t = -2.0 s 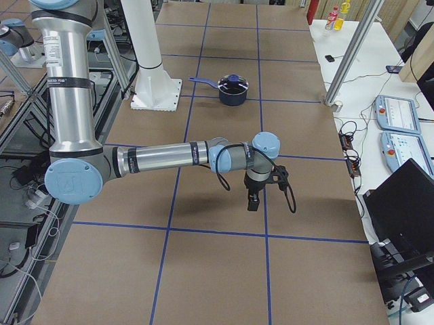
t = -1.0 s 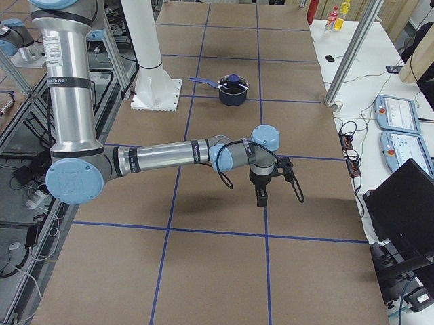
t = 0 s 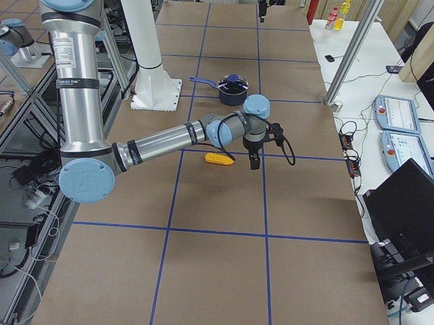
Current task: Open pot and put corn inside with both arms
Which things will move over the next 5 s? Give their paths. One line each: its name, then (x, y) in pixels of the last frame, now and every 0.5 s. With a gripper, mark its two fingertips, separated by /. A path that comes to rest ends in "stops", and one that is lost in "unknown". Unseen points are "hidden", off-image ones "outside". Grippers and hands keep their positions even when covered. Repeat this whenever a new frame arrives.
yellow corn cob: (219, 159) (219, 159) (219, 159) (219, 159) (219, 159) (219, 159) (219, 159) (219, 159) (218, 159) (225, 153) (232, 144)
robot's left gripper: (259, 17)/(261, 23) (257, 27)/(258, 33) (250, 39)/(251, 46) (243, 51)/(243, 59) (245, 60)/(245, 69) (241, 66)/(241, 74) (237, 69)/(236, 77) stops
robot's right gripper: (249, 149)/(253, 168) (241, 141)/(244, 158) (237, 140)/(241, 156) (227, 146)/(230, 161) (221, 149)/(223, 164) (213, 153)/(216, 167) (211, 153)/(214, 168) (211, 154)/(214, 167) (212, 158)/(213, 165) (215, 157)/(217, 163) (226, 142)/(228, 148)

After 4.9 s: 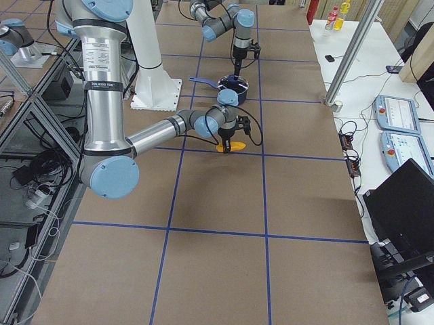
yellow corn cob: (231, 147) (236, 135) (238, 130) (239, 129) (239, 129) (239, 129) (239, 128) (239, 128) (238, 113) (237, 98) (235, 89)
glass lid with blue knob: (233, 83) (233, 83) (234, 82) (234, 81) (235, 81) (235, 80) (235, 79) (235, 79) (242, 71) (248, 63) (253, 57)
robot's left gripper: (236, 71)/(235, 80) (237, 76)/(236, 84) (236, 76)/(236, 82) (235, 75)/(235, 80) (235, 74)/(235, 80) (236, 73)/(235, 81) (235, 75)/(235, 81) (236, 73)/(236, 79) (242, 66)/(241, 71) (248, 56)/(247, 61) (253, 47)/(252, 53)
robot's right gripper: (225, 145)/(226, 152) (231, 132)/(232, 138) (232, 129)/(233, 135) (232, 129)/(233, 135) (232, 129)/(233, 135) (232, 129)/(233, 135) (232, 130)/(233, 136) (232, 127)/(234, 133) (234, 110)/(235, 116) (231, 97)/(232, 102) (228, 88)/(230, 93)

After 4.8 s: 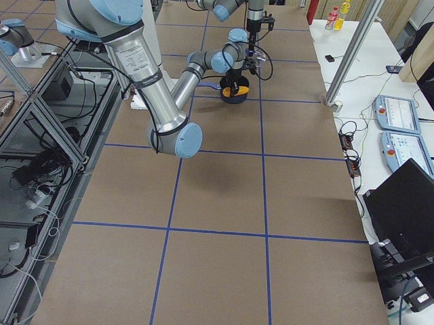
glass lid with blue knob: (252, 59) (254, 54) (256, 51) (256, 51) (255, 51) (254, 51) (254, 48) (252, 44) (251, 40) (248, 40) (244, 41)
robot's left gripper: (251, 51)/(250, 56) (254, 46)/(253, 51) (255, 45)/(254, 50) (255, 45)/(254, 50) (255, 45)/(254, 50) (254, 46)/(253, 51) (254, 44)/(253, 48) (257, 36)/(255, 40) (252, 33)/(249, 37) (247, 32)/(244, 36) (244, 34)/(242, 37)
robot's right gripper: (229, 91)/(232, 97) (228, 87)/(231, 92) (229, 84)/(232, 89) (229, 82)/(233, 87) (230, 77)/(236, 88) (237, 81)/(243, 94) (246, 95)/(253, 106) (254, 107)/(262, 121) (259, 114)/(266, 128) (262, 116)/(268, 130) (262, 117)/(269, 131)

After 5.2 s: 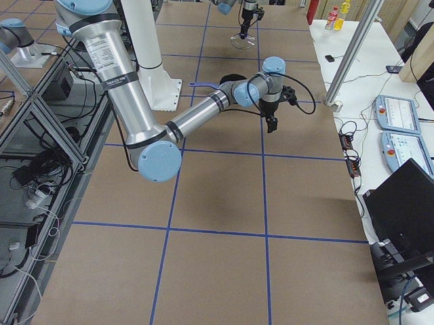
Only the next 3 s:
robot's left gripper: (244, 34)/(241, 38) (244, 36)/(241, 40) (244, 36)/(241, 40) (245, 36)/(242, 41) (245, 36)/(242, 41) (250, 30)/(246, 35) (257, 13)/(254, 18)
robot's right gripper: (263, 118)/(269, 132) (264, 121)/(270, 135) (264, 123)/(270, 136) (264, 123)/(270, 137) (264, 123)/(270, 137) (266, 128)/(272, 142) (270, 141)/(275, 158)

